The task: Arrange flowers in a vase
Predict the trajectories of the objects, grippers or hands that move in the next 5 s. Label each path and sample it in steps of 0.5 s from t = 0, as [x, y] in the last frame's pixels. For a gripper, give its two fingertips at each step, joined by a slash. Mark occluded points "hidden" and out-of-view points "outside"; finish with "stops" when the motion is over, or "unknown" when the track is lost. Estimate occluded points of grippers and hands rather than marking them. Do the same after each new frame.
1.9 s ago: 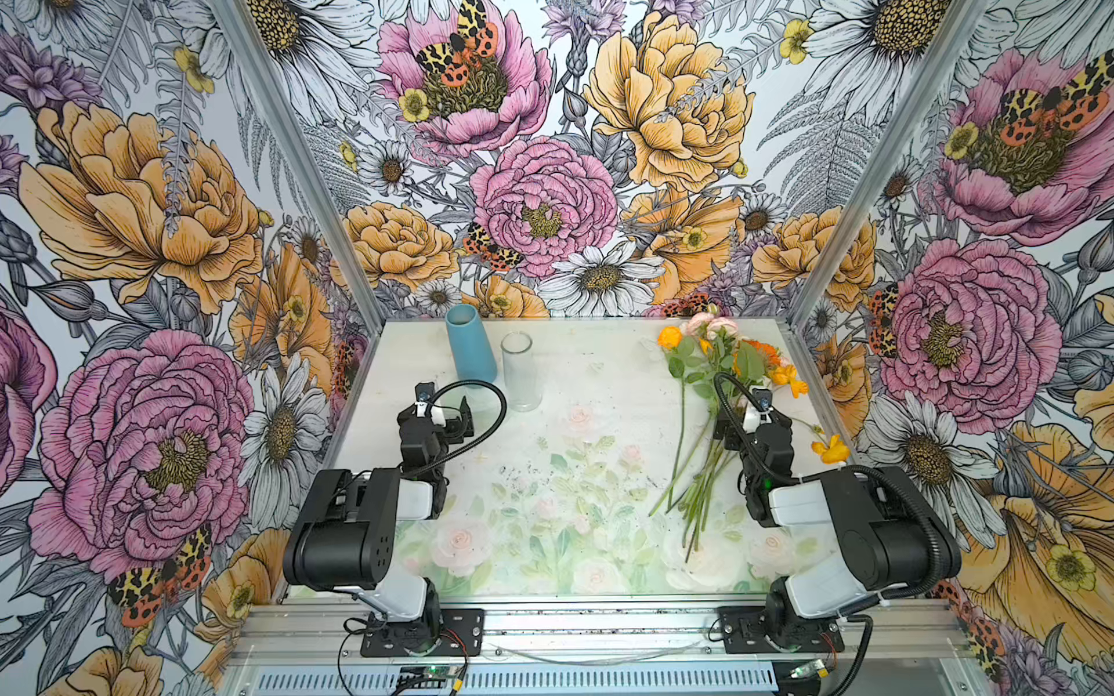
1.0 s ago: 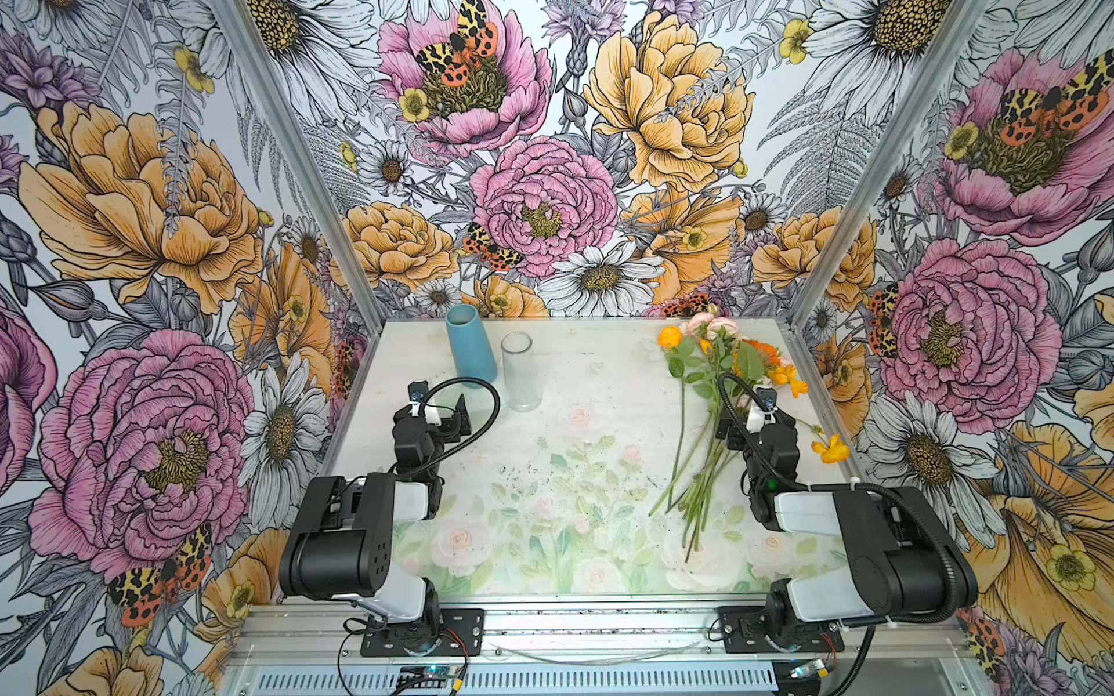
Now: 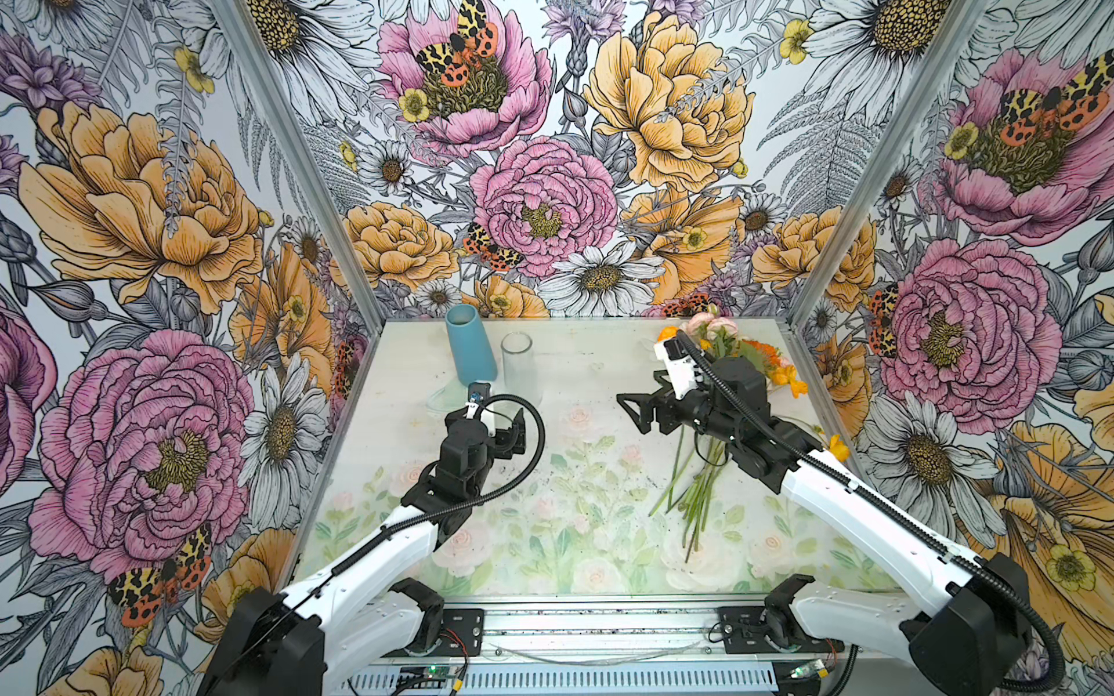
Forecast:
clear glass vase: [520, 372] [520, 372] [520, 372] [520, 372] [519, 372] [517, 374] [552, 389] [581, 411] [585, 406] stops
robot's left gripper: [474, 408]/[521, 412] [488, 381]/[530, 381] [498, 361]/[539, 365] [493, 350]/[534, 353] [500, 344]/[533, 348] [504, 344]/[531, 348] [541, 360]/[567, 370] [577, 384]/[604, 400] [577, 380]/[604, 393] [570, 362]/[597, 373] [586, 374]/[612, 387]
robot's right gripper: [622, 395]/[657, 375] [582, 404]/[612, 380] [569, 404]/[596, 381] [568, 406]/[594, 384] [567, 406]/[593, 386] [567, 409]/[594, 388] [603, 408]/[633, 394] [637, 430]/[670, 423] stops

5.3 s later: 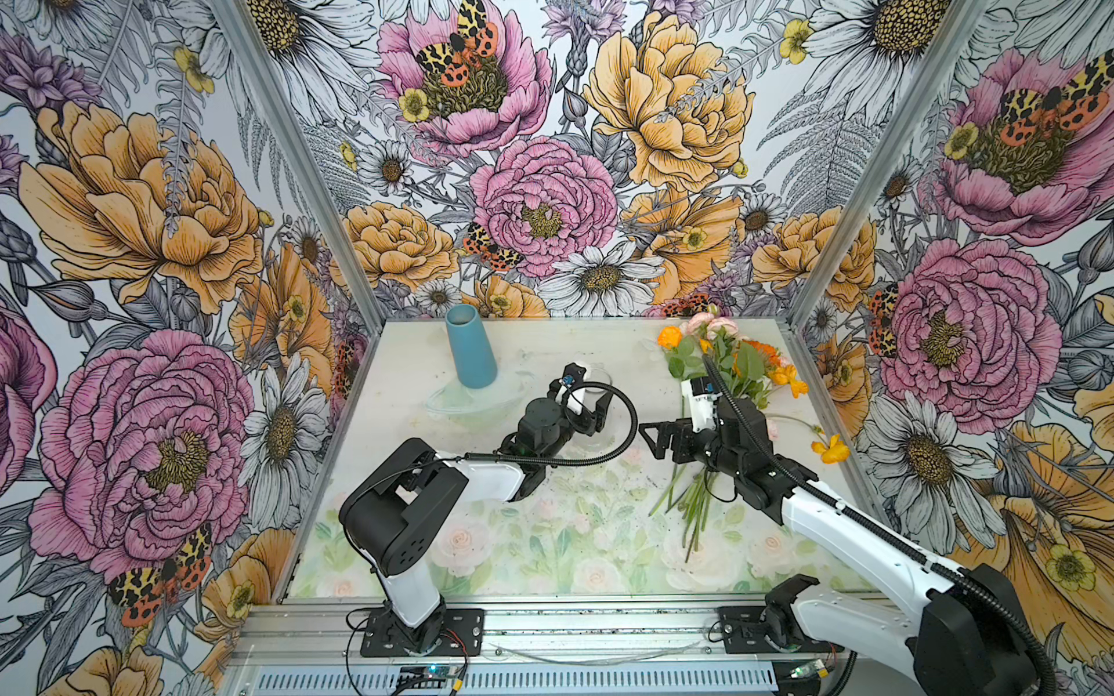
branching orange poppy stem: [759, 435] [759, 435] [759, 435] [759, 435] [758, 435] [756, 433] [755, 433] [739, 419] [731, 408] stops
red-orange gerbera: [735, 402] [735, 402] [735, 402] [735, 402] [735, 402] [735, 402] [735, 402] [719, 387] [716, 375] [723, 385] [733, 388]
robot's left gripper: [583, 375]/[613, 390] [573, 364]/[614, 386] [562, 349]/[605, 378] [615, 414]/[650, 449] [613, 414]/[649, 447] [612, 415]/[648, 448] [610, 417]/[646, 450] [614, 422]/[649, 456] [634, 420]/[665, 447] stops
robot's right gripper: [641, 427]/[675, 424] [659, 414]/[693, 418] [714, 420]/[735, 434] [718, 429]/[730, 436] [717, 427]/[728, 433] [718, 430]/[727, 435] [721, 430]/[723, 430] [714, 414]/[716, 414] [700, 414]/[702, 415] [721, 406]/[722, 407] [712, 392]/[713, 393]

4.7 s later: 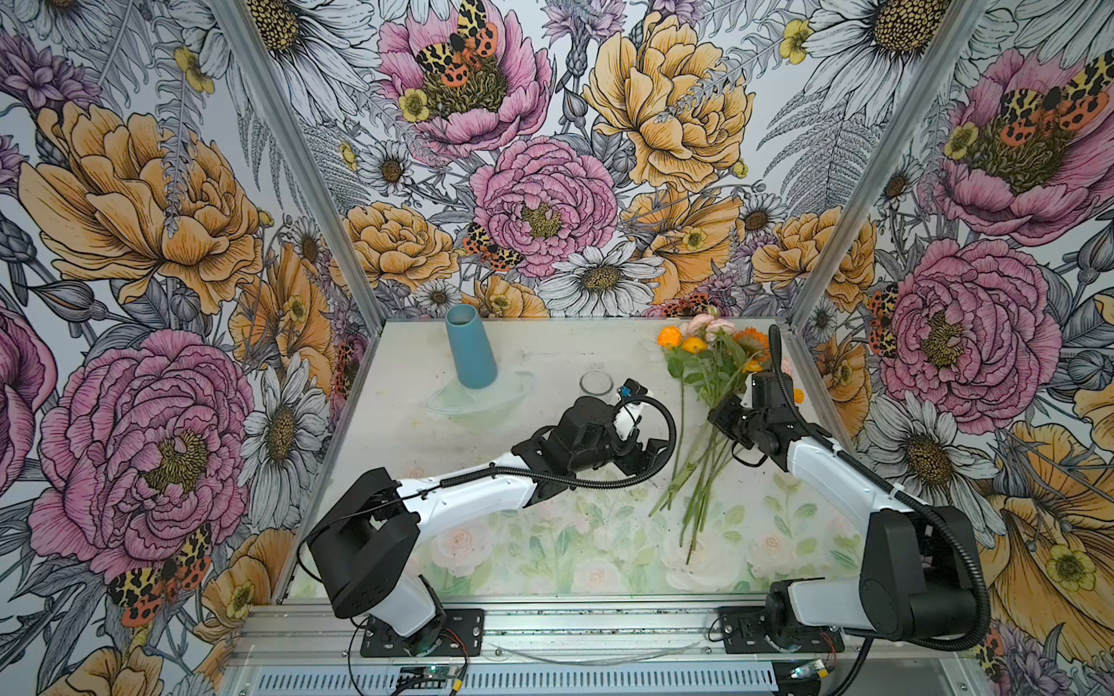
branching orange poppy stem: [733, 412] [730, 397] [722, 363] [721, 316] [707, 322] [692, 314] [675, 312] [658, 313] [665, 299] [624, 283] [600, 278]
red-orange gerbera: [726, 393] [737, 383] [741, 357] [746, 301] [744, 294] [768, 318] stops
robot's left gripper: [642, 420]/[673, 446] [642, 420]/[673, 446] [642, 419]/[673, 446] [642, 410]/[673, 440] [644, 390]/[675, 422] [662, 377]/[690, 408] [657, 355]/[678, 378] [669, 369]/[681, 384] [673, 370]/[675, 372] [641, 358]/[643, 359] [597, 309]/[600, 311]
robot's right gripper: [712, 412]/[713, 413] [714, 398]/[715, 399] [721, 354]/[721, 355] [723, 319]/[723, 320] [707, 344]/[708, 345] [703, 347]/[703, 347] [682, 357]/[683, 357] [675, 360]/[676, 359] [673, 357]/[674, 357] [667, 362]/[688, 357] [658, 379]/[688, 373]

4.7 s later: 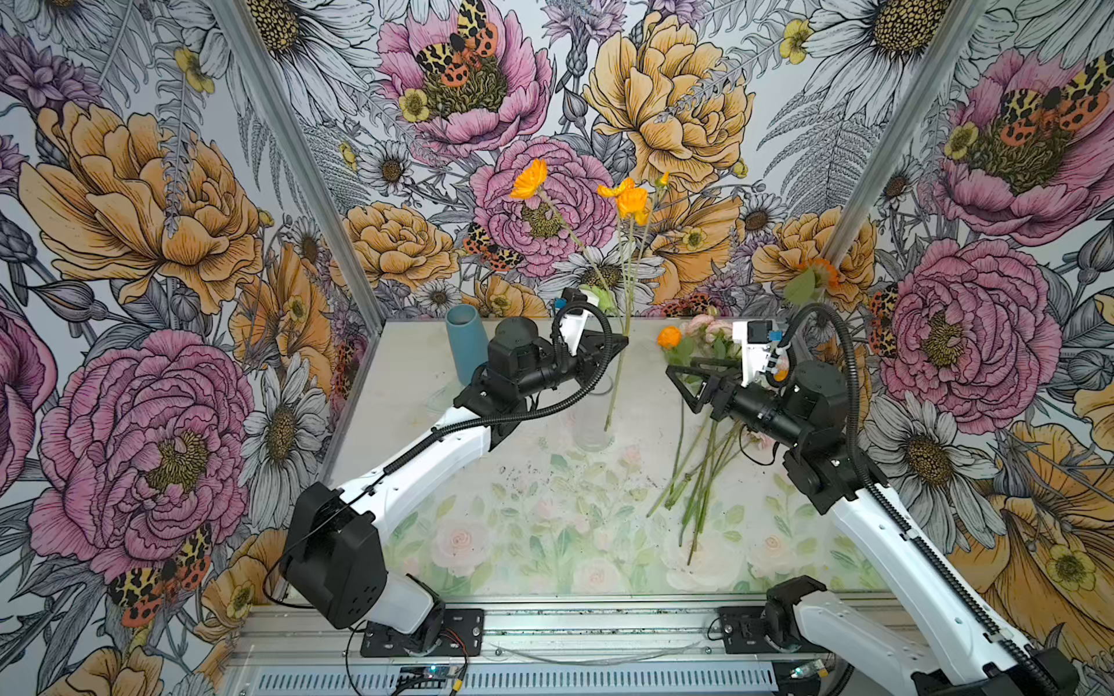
branching orange poppy stem: [606, 271] [594, 284] [583, 296] [574, 310] [578, 323] [581, 329] [573, 335] [560, 340] [550, 338] [552, 337] [561, 330]
robot's left gripper: [625, 339]/[627, 341] [585, 296]/[587, 298] [589, 317]/[592, 318] [604, 358]/[606, 360] [600, 364]/[603, 365] [598, 373]/[601, 374] [596, 374]/[601, 377] [593, 373]/[603, 380] [579, 369]/[600, 382] [581, 377]/[608, 396] [580, 383]/[614, 411]
robot's right gripper: [667, 368]/[690, 362] [648, 384]/[680, 378] [619, 399]/[650, 386] [619, 398]/[651, 385] [614, 401]/[647, 387] stops

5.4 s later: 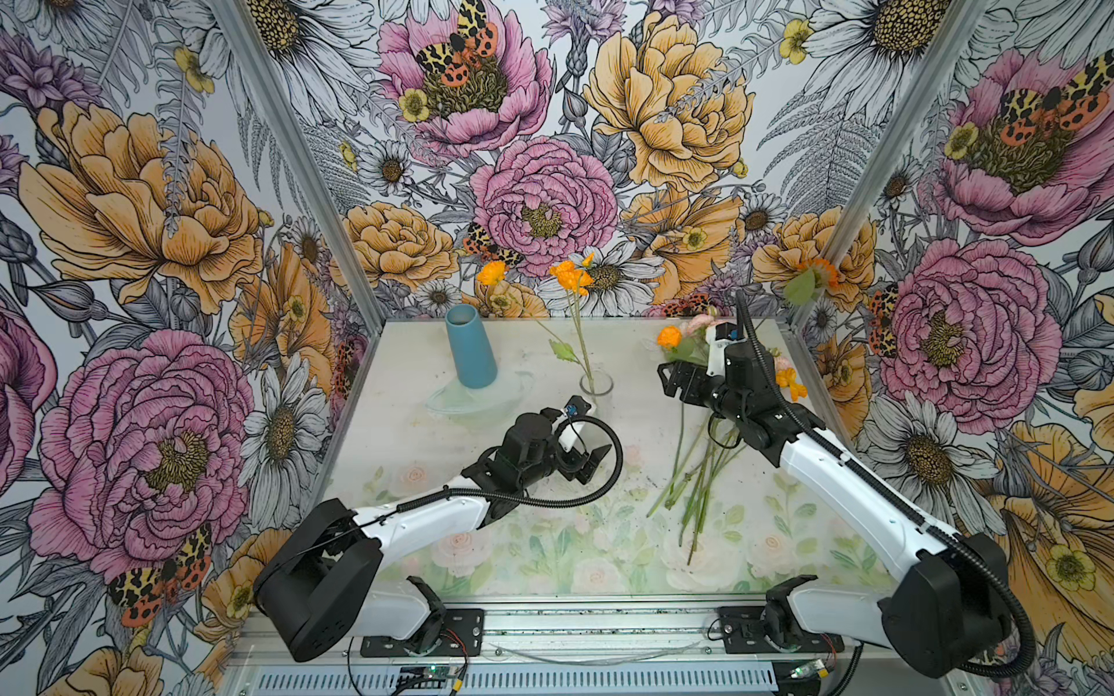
robot's left gripper: [575, 416]/[610, 447] [633, 446]/[666, 492] [634, 448]/[667, 493] [632, 443]/[667, 488] [631, 441]/[667, 486] [632, 442]/[662, 486] [616, 457]/[644, 505] stops
robot's right gripper: [657, 369]/[693, 377] [693, 385]/[717, 395] [708, 400]/[722, 406] [708, 415]/[716, 418] [705, 415]/[714, 418] [720, 440]/[734, 449] [720, 428]/[733, 437] [724, 437]/[729, 441] [721, 434]/[730, 440] [724, 437]/[726, 439] [721, 423]/[724, 424]

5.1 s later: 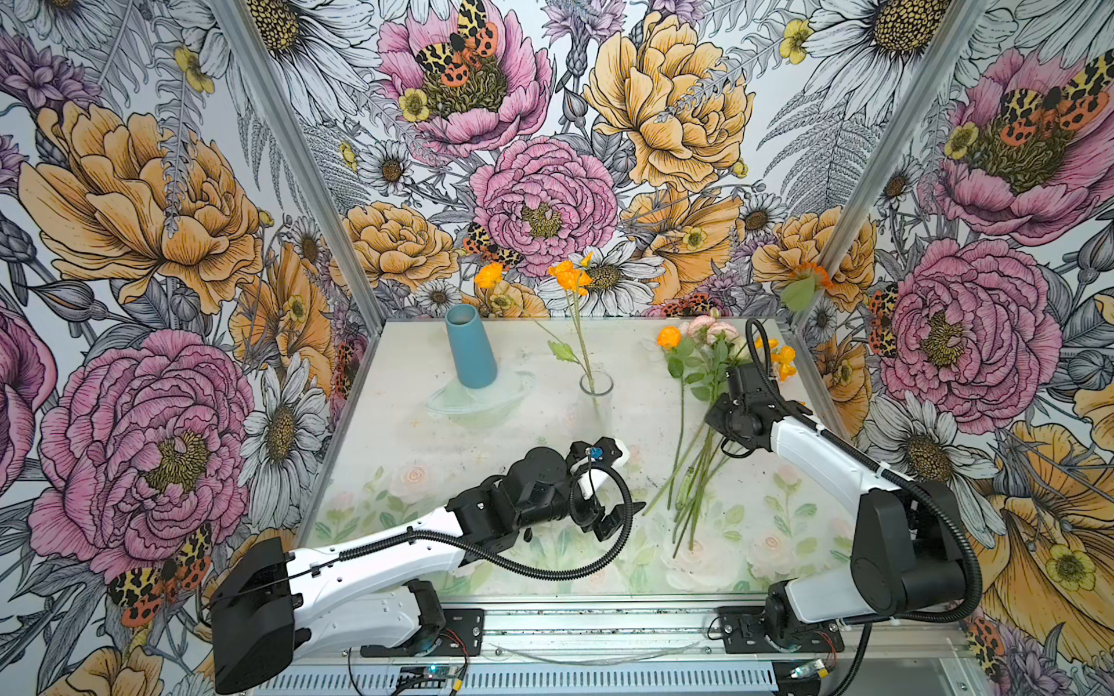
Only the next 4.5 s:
yellow-orange freesia stem: [735, 412] [691, 360] [633, 321] [581, 290] [576, 295] [573, 299] [575, 296] [592, 282] [616, 261] [626, 254]
robot's left gripper: [615, 457]/[643, 505] [619, 398]/[648, 431] [585, 358]/[613, 381] [573, 334]/[594, 355] [555, 305]/[577, 323] [570, 309]/[589, 319] [591, 321]/[595, 323] [608, 310]/[611, 312] [635, 294]/[639, 298] [622, 300]/[626, 303]
robot's right gripper: [719, 420]/[722, 422] [679, 374]/[682, 375] [632, 327]/[635, 327] [585, 327]/[588, 325] [579, 343]/[582, 341] [577, 342]/[580, 340] [579, 341]/[582, 339] [590, 360]/[631, 332] [625, 375]/[669, 354] [623, 378]/[666, 358]

